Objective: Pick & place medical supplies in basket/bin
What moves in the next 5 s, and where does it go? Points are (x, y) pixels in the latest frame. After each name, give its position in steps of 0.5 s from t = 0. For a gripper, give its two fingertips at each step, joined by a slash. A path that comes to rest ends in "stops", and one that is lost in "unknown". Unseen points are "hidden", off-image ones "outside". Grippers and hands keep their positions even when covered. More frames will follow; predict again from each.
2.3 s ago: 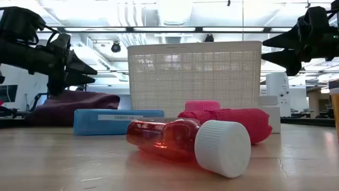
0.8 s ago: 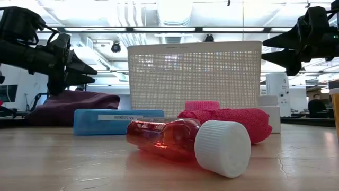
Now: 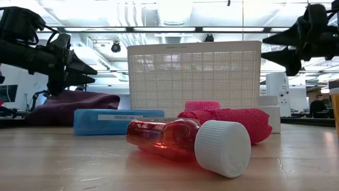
blue first aid kit: (119, 122) (119, 122) (119, 122) (119, 122) (119, 122) (119, 122) (119, 122) (122, 122) (125, 122) (131, 122) (158, 122)
robot's left gripper: (94, 87)/(96, 82) (99, 72)/(101, 62) (101, 69)/(102, 58) (111, 49)/(113, 38) (99, 82)/(99, 79) (73, 103)/(73, 103) (66, 118)/(66, 118) (63, 129)/(63, 129) (70, 141)/(70, 141) (80, 131)/(80, 131) (76, 141)/(76, 141)
robot's right gripper: (262, 41)/(259, 54) (269, 10)/(262, 30) (266, 2)/(258, 22) (260, 63)/(273, 80) (247, 81)/(258, 91) (240, 89)/(240, 89) (187, 69)/(187, 69) (166, 112)/(166, 112) (155, 88)/(155, 88) (165, 108)/(165, 108) (179, 102)/(179, 102)

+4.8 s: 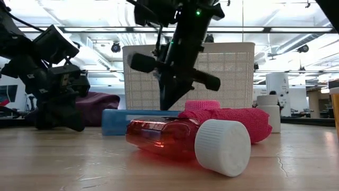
blue first aid kit: (145, 123) (177, 121) (177, 121) (146, 122) (156, 111) (166, 92) (148, 89) (133, 83) (132, 83) (131, 87) (127, 88)
white pill bottle: (268, 115) (268, 115) (268, 115) (238, 114) (232, 114) stops
light pink bandage roll: (202, 117) (202, 117) (202, 117) (202, 117) (202, 117) (199, 117) (190, 117) (185, 117) stops
robot's left gripper: (77, 138)/(77, 138) (89, 131)/(89, 130) (97, 127)/(100, 123) (107, 124)/(110, 119) (123, 105)/(125, 99) (148, 74)/(149, 68) (149, 72)/(152, 58) (138, 79)/(142, 60) (119, 77)/(124, 59) (117, 73)/(121, 54) (116, 70)/(122, 47)
robot's right gripper: (166, 116)/(166, 116) (199, 83)/(199, 83) (231, 124)/(231, 124) (191, 116)/(191, 116) (200, 123)/(201, 123) (210, 128)/(210, 128) (199, 127)/(199, 127) (191, 117)/(191, 117) (180, 107)/(181, 107) stops

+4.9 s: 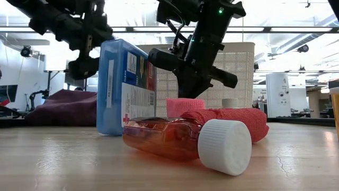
blue first aid kit: (127, 88) (127, 88) (127, 88) (126, 88) (125, 87) (141, 35) (169, 9) (171, 18) hidden hidden hidden
robot's left gripper: (115, 72)/(120, 50) (113, 65)/(122, 43) (121, 59)/(134, 43) (123, 70)/(141, 56) (123, 77)/(133, 71) (135, 26)/(143, 16) outside (162, 2)/outside (156, 48)/(165, 37) (131, 8)/outside (59, 28)/(64, 8)
robot's right gripper: (181, 107)/(181, 107) (183, 109)/(183, 109) (192, 109)/(192, 109) (202, 105)/(202, 105) (230, 109)/(230, 109) (232, 79)/(232, 79) (233, 76)/(233, 76) (233, 74)/(233, 74) (229, 69)/(230, 69) (229, 69)/(230, 69) (225, 64)/(225, 64)

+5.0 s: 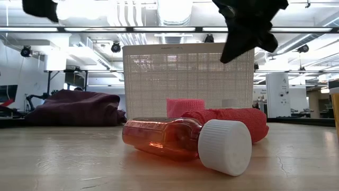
white pill bottle: (230, 115) (230, 115) (230, 115) (230, 115) (230, 115) (230, 115) (230, 115) (234, 115) (241, 116) (241, 107) hidden
robot's left gripper: (58, 25)/(63, 5) (97, 54)/(100, 46) (87, 92)/(88, 90) (69, 117)/(68, 116) (78, 114)/(78, 114) (88, 102)/(89, 99) (91, 88)/(93, 84) (106, 66)/(107, 63) (105, 69)/(106, 65) (108, 71)/(109, 68) (115, 75)/(117, 73)
robot's right gripper: (223, 63)/(223, 63) (265, 69)/(265, 69) (269, 70)/(270, 70) (238, 76)/(238, 76) (233, 101)/(237, 102) (230, 84)/(255, 84) (227, 104)/(251, 101) (226, 112)/(248, 111) (229, 125)/(248, 124) (232, 124)/(243, 123) (221, 14)/(230, 23)

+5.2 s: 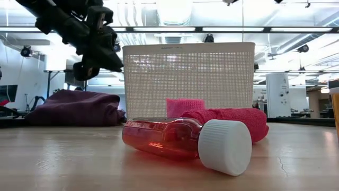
orange pill bottle: (337, 113) (337, 113) (337, 113) (337, 113) (337, 113) (337, 113) (336, 113) (311, 76) (279, 37) (240, 10) hidden
robot's left gripper: (120, 71)/(122, 68) (121, 69)/(123, 64) (111, 62)/(112, 52) (112, 62)/(113, 52) (111, 63)/(113, 53) (111, 66)/(115, 56) (108, 70)/(112, 60) (107, 70)/(112, 60) (109, 70)/(113, 60) (88, 28)/(88, 18) (35, 41)/(36, 32)
robot's right gripper: outside/(228, 4) (195, 38)/(209, 47) outside/(252, 10) outside outside outside outside/(336, 128) (327, 127)/(323, 127) (266, 38)/(269, 47) (215, 36)/(221, 41) (186, 51)/(195, 57)

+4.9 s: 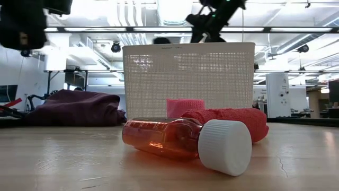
white mesh basket: (189, 85) (189, 85) (189, 85) (189, 85) (189, 85) (181, 84) (178, 83) (198, 84) stops
white gauze packet with cross logos: hidden hidden hidden hidden (36, 119) (45, 118) (45, 118) (45, 118) (45, 118) (52, 118) (70, 119)
robot's left gripper: (42, 40)/(43, 31) outside outside outside outside (34, 57)/(34, 57) (22, 67)/(25, 65) (28, 65)/(31, 64) (42, 85)/(49, 87) (36, 112)/(40, 114) (74, 97)/(78, 94)
robot's right gripper: (188, 51)/(197, 56) (171, 28)/(179, 37) (169, 41)/(174, 49) (168, 39)/(173, 46) (167, 25)/(172, 34) (141, 38)/(149, 47) (167, 45)/(170, 46) (221, 25)/(224, 26) outside (218, 3)/(222, 6) (223, 6)/(225, 9)

